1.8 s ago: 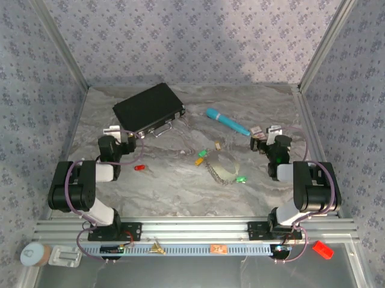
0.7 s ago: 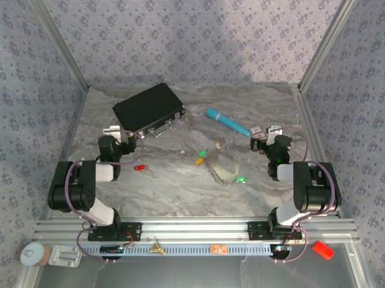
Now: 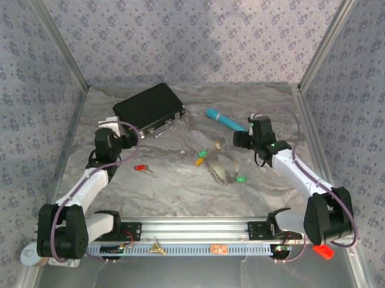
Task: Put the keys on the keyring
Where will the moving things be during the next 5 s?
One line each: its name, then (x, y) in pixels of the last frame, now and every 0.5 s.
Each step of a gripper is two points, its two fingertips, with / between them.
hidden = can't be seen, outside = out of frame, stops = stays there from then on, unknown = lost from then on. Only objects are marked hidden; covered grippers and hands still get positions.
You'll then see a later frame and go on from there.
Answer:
large metal keyring with tagged keys: (221, 166) (221, 166) (221, 166) (221, 166) (221, 166) (221, 166) (221, 166) (221, 166) (216, 163) (210, 154) (204, 151)
robot's left gripper: (113, 132)/(133, 129) (142, 143)/(160, 142) (145, 150)/(164, 147) (144, 150)/(162, 147) (144, 151)/(162, 147) (144, 151)/(162, 148) (144, 151)/(162, 148) (143, 151)/(162, 147) (143, 150)/(162, 147) (144, 130)/(164, 135) (156, 120)/(170, 132)
robot's right gripper: (238, 136)/(254, 137) (230, 167)/(239, 167) (226, 175)/(234, 177) (225, 176)/(233, 177) (225, 179)/(231, 179) (225, 181)/(229, 181) (227, 182)/(229, 182) (228, 182)/(228, 182) (222, 170)/(222, 170) (217, 145)/(218, 145) (207, 136)/(207, 135)

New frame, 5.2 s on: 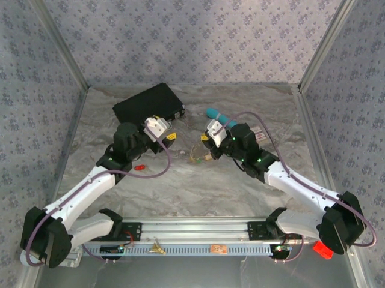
large metal keyring with tagged keys: (201, 152) (194, 162) (192, 167) (191, 169) stops
robot's left gripper: (163, 121)/(174, 133) (178, 135)/(183, 146) (187, 150)/(188, 159) (189, 155)/(190, 159) (189, 160)/(189, 160) stops
robot's right gripper: (202, 137)/(202, 137) (195, 149)/(195, 149) (192, 155)/(193, 155) (190, 158)/(190, 157) (197, 158)/(200, 149) (198, 162)/(199, 156) (199, 160)/(201, 154) (196, 163)/(198, 155) (193, 167)/(195, 158) (194, 164)/(195, 159) (193, 163)/(193, 162)

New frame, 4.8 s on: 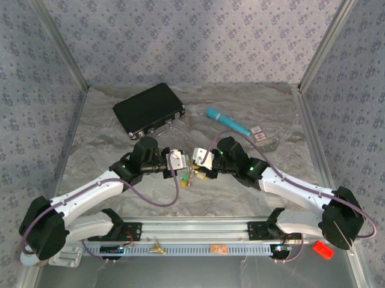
large metal keyring with tagged keys: (189, 170) (190, 171) (191, 173) (191, 174) (191, 174) (191, 174) (186, 172) (180, 170) (174, 168) (148, 162) (122, 159)
robot's left gripper: (190, 162)/(190, 162) (190, 161)/(190, 164) (190, 163)/(191, 166) (190, 164)/(190, 164) (190, 165)/(190, 165) (190, 165)/(190, 165) (190, 164)/(190, 166) (190, 165)/(190, 165) (175, 158)/(175, 158) (139, 145)/(139, 145) (108, 141)/(108, 141)
robot's right gripper: (193, 165)/(194, 161) (193, 163)/(193, 163) (192, 165)/(192, 165) (193, 166)/(193, 163) (193, 165)/(193, 163) (192, 166)/(193, 164) (192, 166)/(192, 166) (194, 165)/(195, 160) (202, 145)/(205, 140) (182, 135)/(186, 131) (151, 155)/(155, 151)

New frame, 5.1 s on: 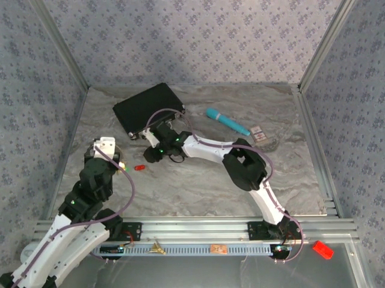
large metal keyring with tagged keys: (117, 159) (117, 157) (114, 158) (123, 157) (139, 157) (164, 167) (170, 171) stops
key with red tag: (142, 168) (142, 169) (146, 170) (169, 172) (202, 176) stops
robot's left gripper: (104, 141)/(104, 141) (101, 142)/(101, 142) (101, 142)/(101, 142) (111, 141)/(111, 141) (130, 139)/(130, 139) (160, 154)/(160, 154) (170, 163)/(170, 163) stops
robot's right gripper: (147, 157)/(151, 153) (139, 166)/(145, 161) (144, 167)/(147, 163) (170, 169)/(173, 165) (201, 173)/(205, 169) (208, 170)/(215, 167) (208, 171)/(214, 171) (207, 172)/(214, 173) (206, 171)/(212, 172) stops

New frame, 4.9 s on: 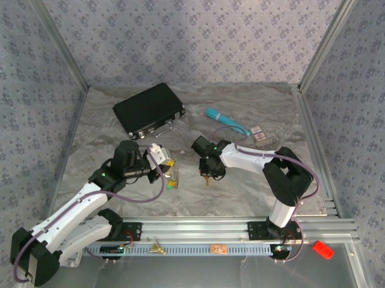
large metal keyring with tagged keys: (172, 171) (172, 171) (172, 171) (172, 171) (173, 171) (175, 174) (176, 175) (178, 176) stops
key with red tag: (205, 175) (205, 175) (205, 175) (205, 175) hidden (202, 161) (195, 166) (188, 172) (185, 173) (186, 170) (187, 168)
robot's left gripper: (173, 163)/(173, 163) (173, 163)/(173, 163) (173, 163)/(173, 163) (173, 163)/(173, 163) (173, 163)/(173, 163) (177, 166)/(177, 166) (180, 168)/(180, 168) (180, 167)/(180, 167) (180, 167)/(180, 167) (180, 166)/(180, 166) (180, 164)/(180, 164)
robot's right gripper: (207, 174)/(210, 174) (207, 174)/(209, 174) (208, 174)/(209, 174) (208, 174)/(208, 174) (207, 159)/(207, 159) (200, 158)/(200, 158) (189, 165)/(189, 165) (185, 169)/(185, 169) (184, 166)/(184, 166) (185, 164)/(185, 164) (185, 163)/(190, 158)

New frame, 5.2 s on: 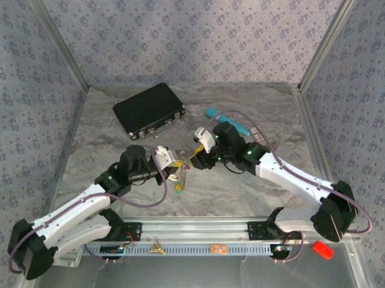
large metal keyring with tagged keys: (180, 174) (182, 176) (184, 178) (185, 180) (184, 181) stops
key with red tag: (187, 167) hidden hidden hidden hidden hidden (189, 176) hidden hidden hidden hidden
robot's left gripper: (181, 163)/(181, 163) (185, 166)/(185, 166) (185, 168)/(185, 168) (185, 169)/(185, 169) (182, 165)/(184, 170) stops
robot's right gripper: (190, 160)/(195, 153) (191, 170)/(192, 162) (187, 170)/(188, 165) (187, 169)/(187, 169) (188, 169)/(188, 169) (186, 170)/(186, 170) (190, 171)/(190, 163) (186, 170)/(186, 165) (187, 169)/(187, 168) (184, 171)/(184, 170) (188, 172)/(188, 164)

